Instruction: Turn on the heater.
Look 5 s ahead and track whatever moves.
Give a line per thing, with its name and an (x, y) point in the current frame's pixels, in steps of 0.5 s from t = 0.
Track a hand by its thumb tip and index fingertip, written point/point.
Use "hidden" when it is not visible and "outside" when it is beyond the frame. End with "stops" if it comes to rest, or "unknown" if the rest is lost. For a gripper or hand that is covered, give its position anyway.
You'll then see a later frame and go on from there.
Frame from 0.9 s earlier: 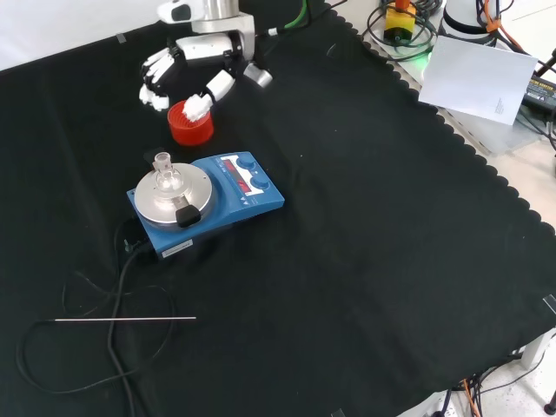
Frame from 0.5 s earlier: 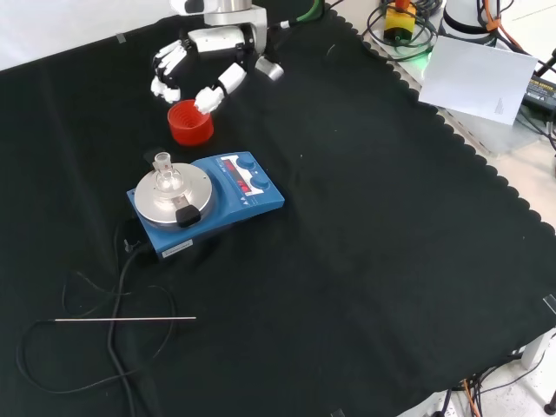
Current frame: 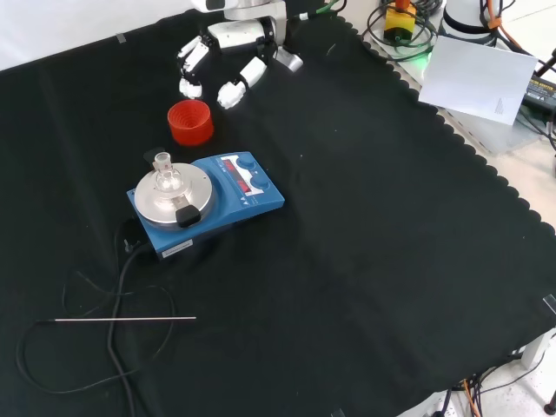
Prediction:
white five-fingered robot hand: (224, 102)/(195, 94) (243, 110)/(207, 107) (263, 118)/(219, 121) (274, 123)/(230, 131) (282, 133)/(240, 145) (290, 144)/(248, 162) (295, 151)/(254, 172) stops

